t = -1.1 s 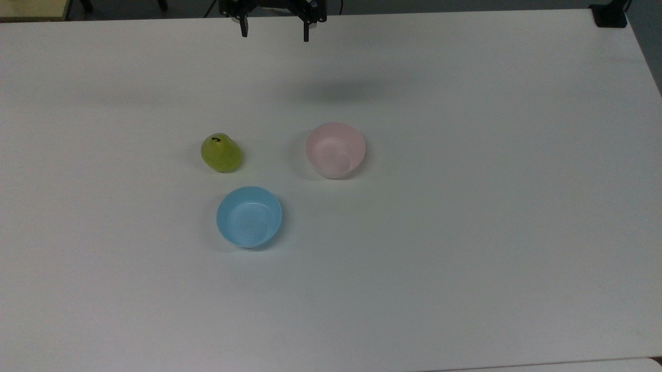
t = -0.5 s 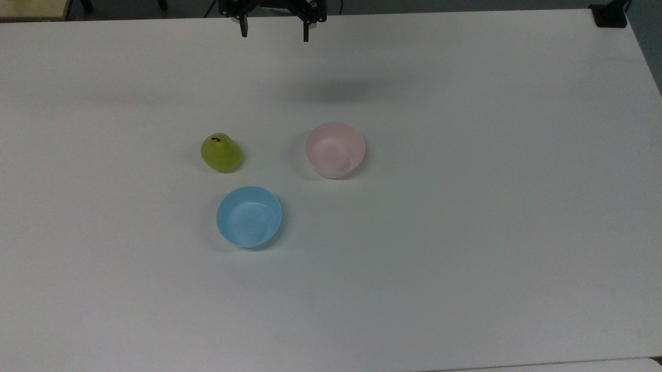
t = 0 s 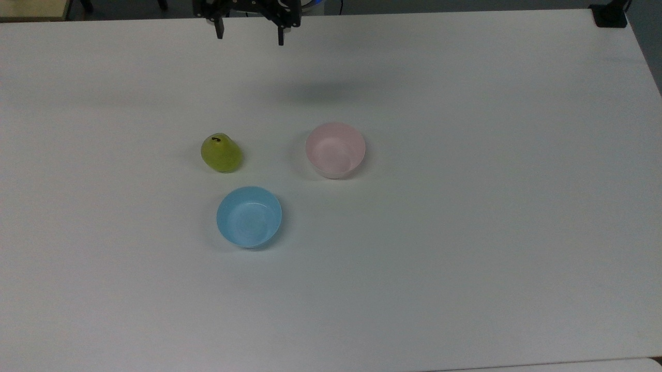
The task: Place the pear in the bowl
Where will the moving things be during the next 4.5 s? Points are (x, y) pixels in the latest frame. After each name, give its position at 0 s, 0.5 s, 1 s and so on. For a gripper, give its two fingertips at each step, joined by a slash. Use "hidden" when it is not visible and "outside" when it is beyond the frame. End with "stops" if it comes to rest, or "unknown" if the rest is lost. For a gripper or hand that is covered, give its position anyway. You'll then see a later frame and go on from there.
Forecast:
green pear: (221, 153) (221, 153) (221, 153) (222, 153) (224, 151) (237, 137) (298, 132) (337, 139) (335, 148) (333, 150)
black two-finger gripper: (220, 38)/(281, 44) (180, 73)/(239, 74) (181, 127)/(233, 125) (191, 149)/(240, 146) (204, 154)/(245, 150) (216, 140)/(258, 137) (276, 133)/(319, 134) (315, 140)/(356, 140) (314, 147)/(360, 148) (289, 123)/(342, 126)

